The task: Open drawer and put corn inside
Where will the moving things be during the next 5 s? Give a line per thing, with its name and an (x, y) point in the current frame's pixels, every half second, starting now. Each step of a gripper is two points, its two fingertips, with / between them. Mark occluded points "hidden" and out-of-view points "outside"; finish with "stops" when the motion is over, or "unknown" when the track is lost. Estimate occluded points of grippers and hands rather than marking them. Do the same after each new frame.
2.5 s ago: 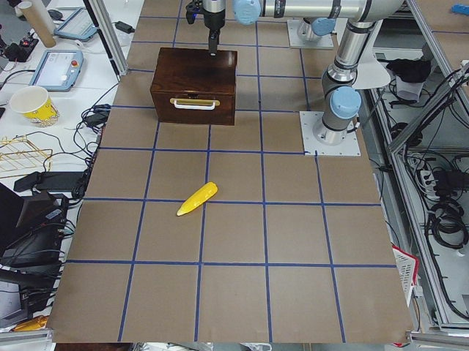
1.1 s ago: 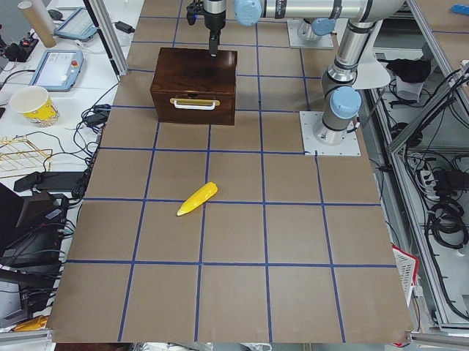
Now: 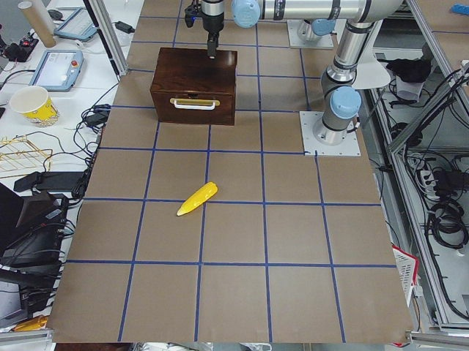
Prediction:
robot's left gripper: (213, 63)/(216, 49) (210, 72)/(210, 57) (206, 90)/(206, 73) (199, 112)/(203, 93) (192, 121)/(197, 101) (190, 125)/(195, 105) (189, 126)/(194, 106) stops

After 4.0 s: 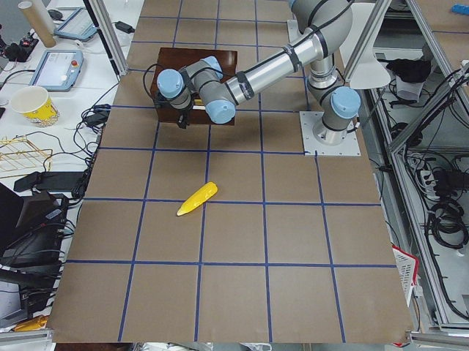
wooden drawer with white handle: (194, 99) (194, 99) (194, 99) (194, 100) (194, 101) (194, 101) (194, 103) (193, 106) (193, 109) stops
robot's left gripper: (188, 124)/(193, 104) (187, 125)/(193, 105) (186, 126)/(192, 107) (184, 127)/(190, 108) (184, 128)/(189, 109) (183, 129)/(189, 110) (182, 132)/(189, 113) (182, 136)/(189, 117) (183, 140)/(190, 122) (181, 143)/(189, 124) (180, 144)/(189, 126)

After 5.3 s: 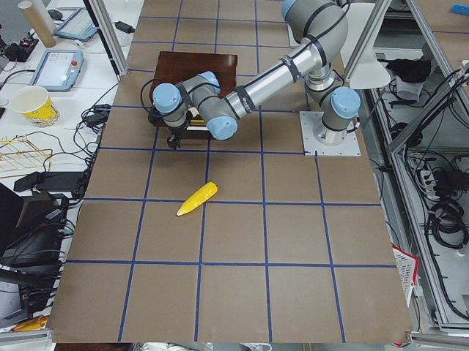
yellow corn cob: (198, 199) (198, 199) (198, 199) (198, 199) (198, 199) (198, 199) (198, 199) (198, 199) (198, 199) (198, 199) (192, 182)
robot's left gripper: (179, 145)/(188, 127) (178, 152)/(188, 134) (179, 157)/(190, 139) (180, 155)/(189, 135) (188, 162)/(191, 141) (197, 189)/(193, 168) (202, 198)/(193, 179) (204, 202)/(193, 185) (205, 205)/(194, 188) (203, 203)/(197, 194) (200, 199)/(195, 192)

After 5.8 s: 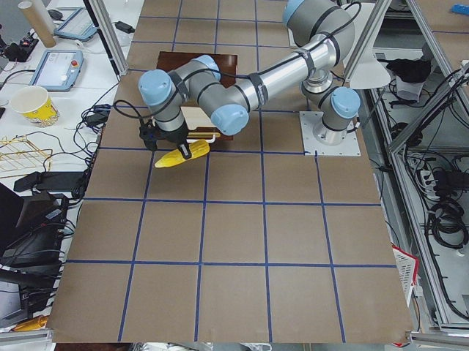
yellow corn cob: (183, 154) (181, 113) (182, 111) (185, 113) (187, 115) (188, 117) (189, 119) stops
robot's left gripper: (188, 158)/(186, 152) (184, 119)/(184, 113) (190, 109)/(191, 104) (190, 113)/(192, 108) (190, 119)/(192, 114) (190, 122)/(191, 117) (188, 124)/(191, 112) (184, 117)/(189, 101) (189, 99)/(192, 82) (203, 77)/(203, 63) (206, 63)/(209, 48)

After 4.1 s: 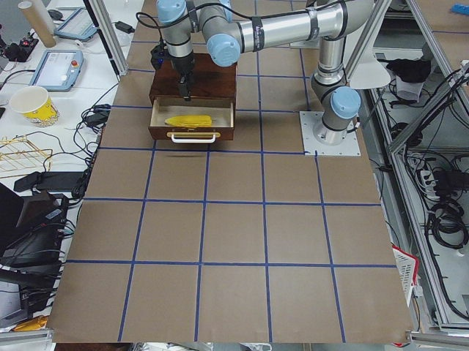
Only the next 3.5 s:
robot's left gripper: (194, 95)/(196, 78) (204, 73)/(205, 59) (207, 62)/(211, 47) (213, 62)/(217, 46) (217, 65)/(220, 49) stops

